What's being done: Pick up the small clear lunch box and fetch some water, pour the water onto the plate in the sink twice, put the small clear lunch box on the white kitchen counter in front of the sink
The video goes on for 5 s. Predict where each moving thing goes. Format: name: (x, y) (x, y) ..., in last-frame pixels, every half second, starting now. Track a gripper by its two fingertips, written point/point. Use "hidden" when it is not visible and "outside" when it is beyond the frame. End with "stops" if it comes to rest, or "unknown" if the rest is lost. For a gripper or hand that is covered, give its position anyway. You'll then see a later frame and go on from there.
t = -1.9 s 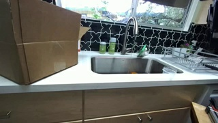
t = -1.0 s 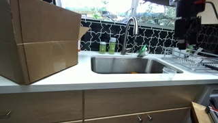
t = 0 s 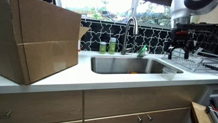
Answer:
gripper: (186, 59)/(171, 60) (178, 58)/(165, 58) (176, 63)/(162, 62) (173, 67)/(159, 66) (172, 64)/(160, 62) (177, 62)/(170, 62) (176, 63)/(171, 65) (174, 65)/(170, 67) (172, 68)/(169, 70) (171, 70)/(169, 71) (170, 70)/(170, 70)

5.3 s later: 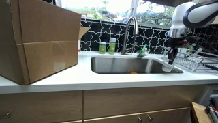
small clear lunch box: (168, 66) (168, 63) (159, 61) (148, 59) (145, 59) (142, 58) (138, 58) (135, 58) (134, 58) stops
gripper: (171, 64)/(170, 65) (171, 61)/(171, 61) (164, 60)/(163, 60) (152, 59)/(151, 59) (149, 59)/(148, 59) (146, 60)/(145, 60) (142, 59)/(141, 59) (139, 59)/(139, 59) (138, 59)/(137, 59) stops

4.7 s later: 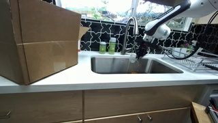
small clear lunch box: (133, 58) (133, 58) (132, 58) (136, 58) (143, 58) (148, 56) (149, 55) (150, 53) (150, 52) (148, 52) (150, 51)
gripper: (137, 59)/(136, 59) (137, 60)/(136, 59) (136, 60)/(136, 59) (139, 60)/(138, 60) (148, 58)/(148, 58) (152, 56)/(151, 56) (152, 54)/(152, 54) (152, 51)/(152, 51) (152, 49)/(152, 50) (150, 48)/(149, 49) (151, 47)/(151, 48)

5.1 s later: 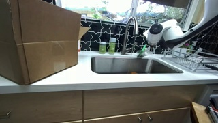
small clear lunch box: (151, 51) (154, 50) (156, 49) (156, 46) (157, 44) (157, 44) (157, 50) (156, 55) (153, 57) (149, 58) (142, 58)
gripper: (151, 47)/(151, 48) (155, 47)/(154, 48) (157, 45)/(157, 46) (157, 41)/(157, 42) (157, 37)/(157, 38) (157, 38)/(157, 39) (158, 46)/(157, 47) (156, 52)/(156, 53) (156, 53)/(156, 54) (152, 56)/(151, 57) (144, 56)/(144, 57)

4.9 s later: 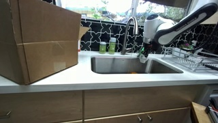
small clear lunch box: (143, 58) (137, 58) (136, 58) (135, 58) (134, 58) (134, 58) (136, 58) (142, 58) (149, 55) (151, 55) (152, 53)
gripper: (146, 56)/(146, 57) (140, 57)/(139, 57) (138, 57)/(137, 57) (138, 57)/(137, 57) (137, 57)/(136, 57) (137, 57)/(137, 57) (138, 57)/(138, 58) (144, 56)/(144, 57) (150, 52)/(150, 53) (151, 52)/(151, 53) (152, 49)/(152, 50)

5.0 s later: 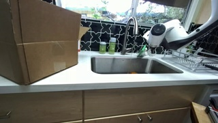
small clear lunch box: (152, 53) (154, 51) (155, 49) (156, 49) (155, 49) (155, 48) (156, 50) (158, 53) (158, 57) (159, 60) (165, 63)
gripper: (152, 49)/(152, 50) (155, 48)/(155, 49) (155, 46)/(156, 47) (155, 42)/(155, 43) (153, 39)/(153, 40) (153, 43)/(154, 44) (156, 44)/(156, 45) (156, 52)/(156, 53) (155, 53)/(155, 54) (157, 55)/(158, 56) (163, 60)/(164, 60)

